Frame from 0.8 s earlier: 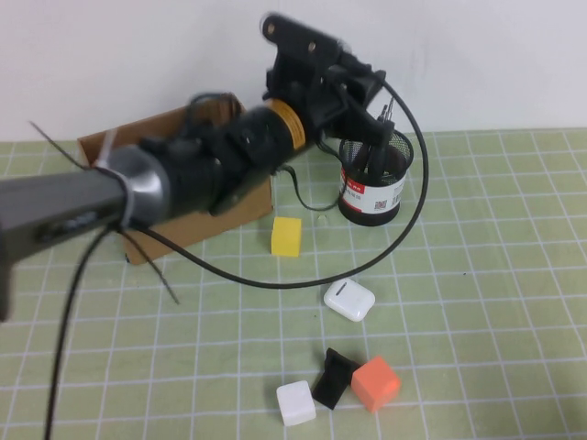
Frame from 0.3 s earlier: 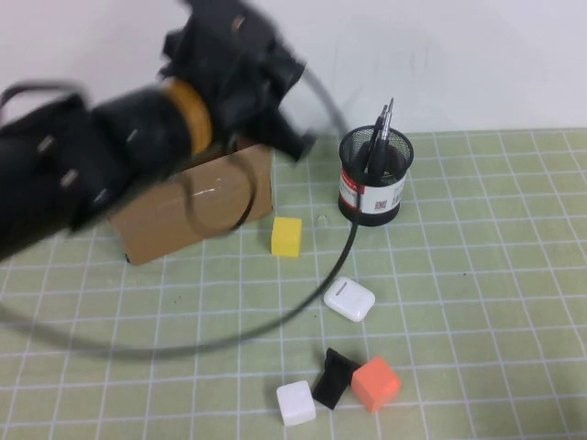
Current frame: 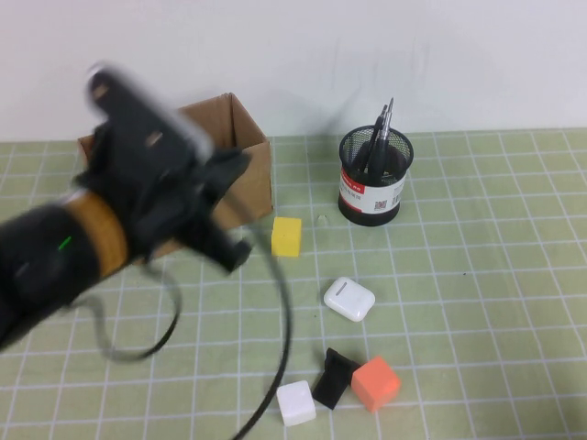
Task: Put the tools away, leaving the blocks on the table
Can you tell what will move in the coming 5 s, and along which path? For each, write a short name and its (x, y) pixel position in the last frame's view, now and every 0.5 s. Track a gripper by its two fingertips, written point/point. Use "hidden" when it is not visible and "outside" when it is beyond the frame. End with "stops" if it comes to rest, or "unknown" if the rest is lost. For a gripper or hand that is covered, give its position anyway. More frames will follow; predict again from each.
robot's left gripper: (238, 161)/(238, 161) (105, 201)/(105, 202) (28, 230)/(28, 231) (19, 249)/(20, 249) (9, 245)/(9, 245) outside outside outside stops

